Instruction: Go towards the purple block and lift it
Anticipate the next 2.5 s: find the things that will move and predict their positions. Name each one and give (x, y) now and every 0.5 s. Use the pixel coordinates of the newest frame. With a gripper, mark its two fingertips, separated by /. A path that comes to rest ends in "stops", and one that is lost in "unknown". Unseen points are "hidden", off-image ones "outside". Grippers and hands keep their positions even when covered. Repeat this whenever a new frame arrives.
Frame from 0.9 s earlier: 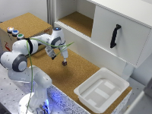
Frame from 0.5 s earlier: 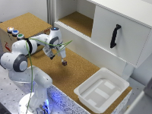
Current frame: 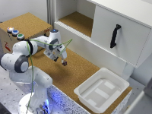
gripper: (63, 59)/(57, 55) (63, 59)/(57, 55) (63, 59)/(57, 55) (65, 60)/(60, 56) (68, 63)/(63, 59) (68, 62)/(64, 59)

